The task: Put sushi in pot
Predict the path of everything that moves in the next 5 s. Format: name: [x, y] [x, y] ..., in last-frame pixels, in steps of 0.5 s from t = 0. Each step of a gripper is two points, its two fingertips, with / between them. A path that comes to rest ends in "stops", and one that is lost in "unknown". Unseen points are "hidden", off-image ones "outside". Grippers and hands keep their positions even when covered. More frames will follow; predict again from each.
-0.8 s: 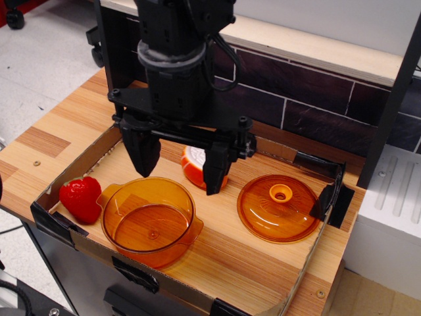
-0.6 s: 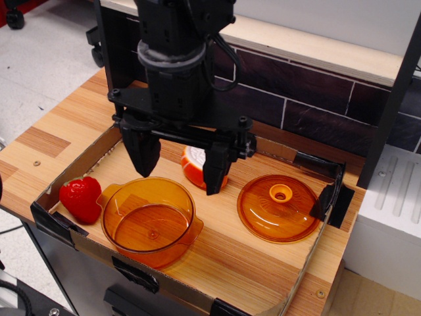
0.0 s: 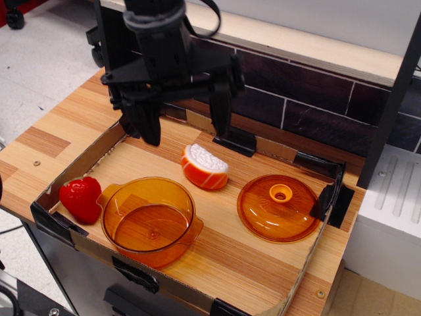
salmon sushi toy: [205, 167] [205, 167] [205, 167] [205, 167] [205, 167] [210, 165] [220, 127] [181, 163] [157, 183] [150, 210] [170, 223]
black robot gripper: [154, 145]/[222, 136] [167, 134]/[217, 106] [175, 150]/[218, 122] [177, 165]/[218, 141] [174, 178]/[214, 156] [183, 174]/[215, 153] [194, 140]/[225, 115] [152, 174]/[194, 150] [129, 192]/[171, 171] [115, 211]/[164, 192] [111, 218]/[172, 196]

